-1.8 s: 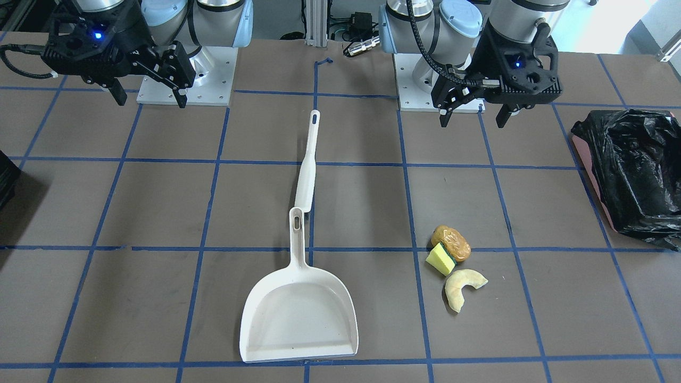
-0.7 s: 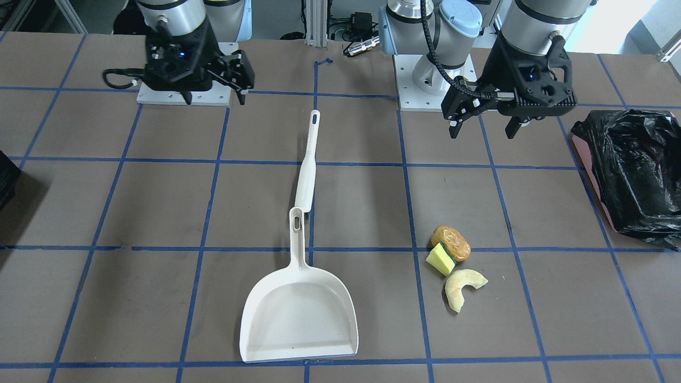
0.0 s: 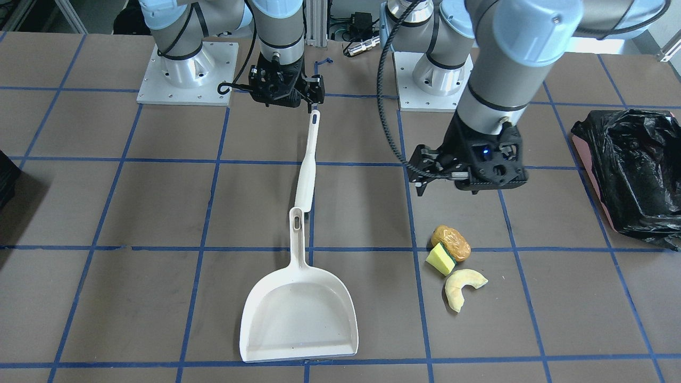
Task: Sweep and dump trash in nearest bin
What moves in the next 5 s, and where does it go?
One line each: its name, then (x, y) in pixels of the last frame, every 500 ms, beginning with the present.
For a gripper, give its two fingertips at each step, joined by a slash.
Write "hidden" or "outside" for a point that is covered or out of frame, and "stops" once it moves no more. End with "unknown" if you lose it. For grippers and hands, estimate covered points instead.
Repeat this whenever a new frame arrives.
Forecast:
white dustpan: (299, 306) (299, 306) (299, 306) (299, 306) (299, 306) (299, 306) (294, 306) (319, 313) (370, 323) (420, 334) (492, 312)
white hand brush: (308, 166) (308, 166) (308, 166) hidden hidden (284, 157) (277, 156) (273, 156) stops
robot's left gripper: (470, 190)/(421, 192) (388, 214)/(341, 213) (349, 227)/(305, 225) (329, 234)/(287, 232) (316, 233)/(276, 231) (312, 229)/(280, 227) (308, 229)/(284, 228) (302, 230)/(288, 229) (337, 243)/(321, 240) (437, 256)/(420, 251) (550, 246)/(533, 237)
robot's right gripper: (307, 112)/(269, 106) (327, 128)/(293, 122) (323, 129)/(296, 124) (316, 129)/(303, 127) (315, 129)/(305, 127) (306, 119)/(295, 117) (290, 111)/(279, 109) (287, 112)/(277, 110) stops

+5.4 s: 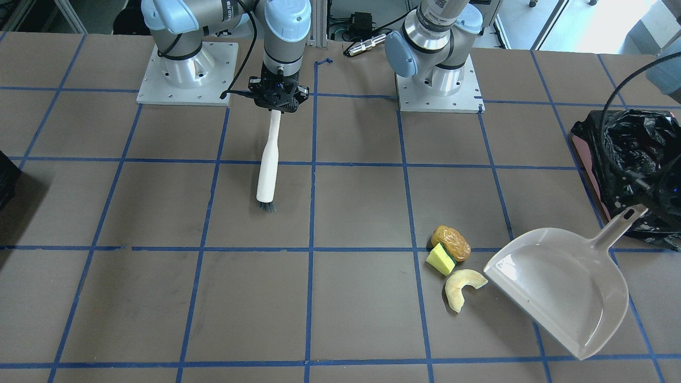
white dustpan: (563, 283) (558, 274) (553, 265) (547, 256) (540, 258) stops
white hand brush: (269, 161) (270, 162) (271, 164) (271, 166) (272, 167) (272, 168) (273, 169) (274, 169) (278, 170) (291, 174) (304, 177)
robot's left gripper: (624, 228)/(609, 216) (640, 235)/(632, 222) (633, 250)/(627, 237) (625, 254)/(621, 241) (614, 260)/(610, 246) stops
robot's right gripper: (281, 112)/(270, 110) (281, 116)/(270, 114) (281, 121)/(270, 119) (280, 123)/(270, 121) (280, 124)/(270, 122) (280, 125)/(269, 124) (281, 126)/(267, 123) (279, 126)/(269, 125) (281, 126)/(272, 125) (287, 133)/(277, 131) (299, 134)/(289, 132)

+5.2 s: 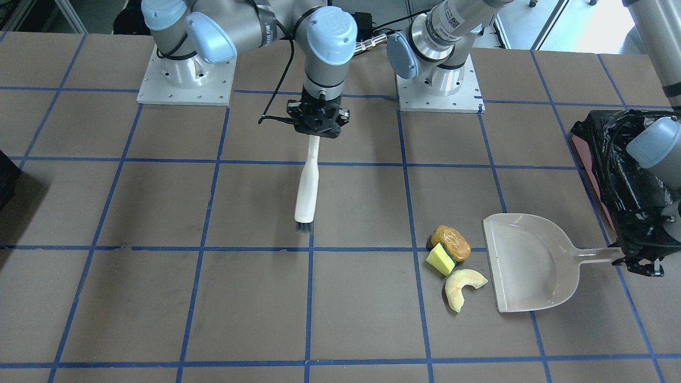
white hand brush: (309, 179) (365, 204) (420, 229) (436, 233) (451, 237) (493, 240) (479, 240) (466, 241) (458, 254) (452, 271) (450, 280)
brown potato-like piece: (451, 243) (451, 243) (452, 243) (465, 244) (478, 246) (516, 238) stops
yellow-green sponge piece: (441, 260) (441, 260) (441, 260) (454, 263) (467, 267) (520, 267) (508, 262) (496, 257) stops
pale curved fruit slice: (463, 287) (463, 287) (463, 287) (468, 292) (472, 297) (475, 301) stops
robot's right gripper: (316, 136)/(306, 134) (397, 161)/(387, 158) (435, 182)/(425, 179) (445, 181)/(435, 178) (460, 186)/(450, 184) (479, 185)/(469, 187) (480, 173)/(470, 176) (455, 183)/(445, 183) (435, 213)/(423, 211) (447, 229)/(436, 226) (463, 225)/(451, 224)

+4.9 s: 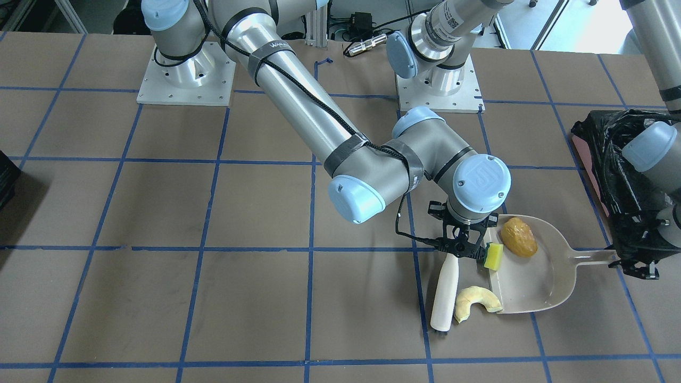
white dustpan: (534, 263) (534, 263) (534, 263) (534, 263) (535, 263) (548, 257) (598, 232) (636, 202) (664, 168) (676, 162) (679, 170)
white hand brush: (447, 284) (462, 266) (477, 249) (493, 231) (421, 224) (354, 215) (321, 197) (310, 186) (314, 180) stops
brown potato-like piece: (519, 237) (522, 237) (526, 236) (529, 235) (530, 235) (541, 228) (583, 203) (622, 177) (661, 151) (674, 138) (665, 135)
yellow-green sponge piece: (493, 255) (500, 252) (507, 248) (514, 245) (513, 245) (523, 240) (569, 218) (614, 194) (659, 168) (665, 155) (647, 153)
pale curved fruit slice: (475, 301) (494, 291) (514, 281) (534, 271) (536, 270) (549, 264) (599, 238) hidden hidden hidden (678, 161)
robot's left gripper: (609, 266)/(605, 252) (609, 266)/(605, 252) (609, 266)/(605, 252) (609, 266)/(605, 252) (611, 266)/(607, 252) (618, 258)/(613, 244) (663, 228)/(654, 214) outside outside outside outside
robot's right gripper: (462, 225)/(450, 223) (459, 220)/(448, 221) (454, 193)/(445, 198) (458, 189)/(448, 192) (437, 191)/(426, 188) (355, 156)/(344, 154) (311, 146)/(301, 144) (319, 137)/(309, 136) stops

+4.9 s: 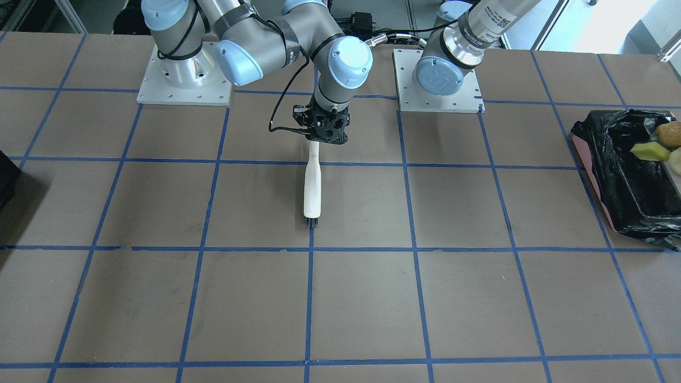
white dustpan: (679, 170) hidden hidden hidden hidden (623, 264) (595, 277) (564, 289) (530, 299) (495, 308) (435, 307)
brown potato-like piece: (671, 134) (641, 140) (620, 144) (620, 144) (620, 144) (620, 144) hidden hidden hidden (620, 144) (620, 144)
yellow-green sponge piece: (649, 151) (639, 158) (632, 163) (632, 163) (631, 163) (631, 163) hidden hidden hidden (631, 163) (631, 163)
robot's left gripper: outside outside outside outside outside outside/(674, 172) (648, 183)/(626, 175) (593, 194)/(572, 187) (556, 199)/(535, 193) (512, 207)/(492, 203) (456, 229)/(437, 225)
robot's right gripper: (317, 133)/(308, 132) (317, 133)/(308, 131) (322, 134)/(301, 131) (325, 134)/(298, 130) (321, 134)/(300, 132) (316, 135)/(307, 134) (319, 136)/(310, 134) (319, 137)/(306, 135) (326, 139)/(302, 134) (337, 133)/(301, 130) (297, 121)/(253, 122)

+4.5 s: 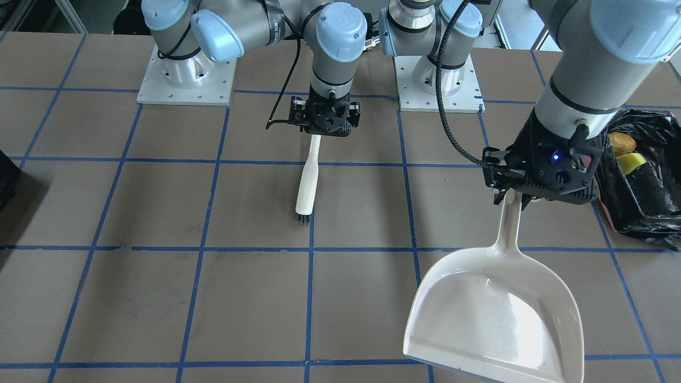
white dustpan: (498, 309) (439, 307) (380, 306) (320, 305) (307, 300) (305, 300) (304, 300) (302, 296) stops
robot's left gripper: (515, 206)/(495, 202) (459, 228)/(440, 224) (399, 236)/(382, 232) (349, 225)/(334, 221) (333, 221)/(318, 217) (329, 226)/(314, 222) (325, 223)/(310, 221) (319, 219)/(305, 217) (319, 215)/(303, 213) (340, 213)/(298, 209) (409, 216)/(362, 215)
robot's right gripper: (337, 134)/(302, 131) (300, 121)/(256, 122) (229, 123)/(175, 125) (168, 124)/(109, 121) (161, 124)/(102, 121) (162, 127)/(103, 124) (166, 127)/(108, 125) (172, 136)/(115, 134) (174, 140)/(118, 138) (177, 139)/(121, 137) (205, 134)/(148, 136)

